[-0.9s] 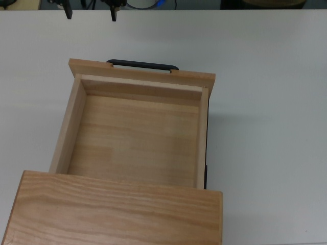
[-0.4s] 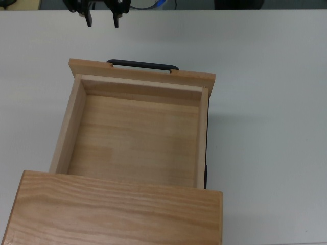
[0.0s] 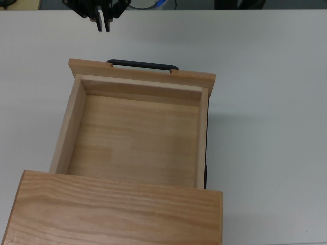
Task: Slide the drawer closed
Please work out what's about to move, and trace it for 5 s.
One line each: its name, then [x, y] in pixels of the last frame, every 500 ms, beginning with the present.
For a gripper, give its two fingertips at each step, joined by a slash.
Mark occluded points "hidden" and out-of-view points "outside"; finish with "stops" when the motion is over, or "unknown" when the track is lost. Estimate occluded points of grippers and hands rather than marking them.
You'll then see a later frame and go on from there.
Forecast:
wooden drawer with black handle: [136, 127] [136, 127] [135, 139] [130, 168] [125, 203] [121, 234] [119, 244] stops
gripper: [101, 29]/[108, 29] [122, 46]/[122, 46] [124, 78]/[124, 78] [122, 105]/[122, 105] [115, 129]/[115, 129] [105, 156]/[105, 156] [101, 170]/[102, 170] [97, 128]/[97, 128] [94, 57]/[94, 57] [83, 15]/[98, 16] [60, 10]/[97, 12]

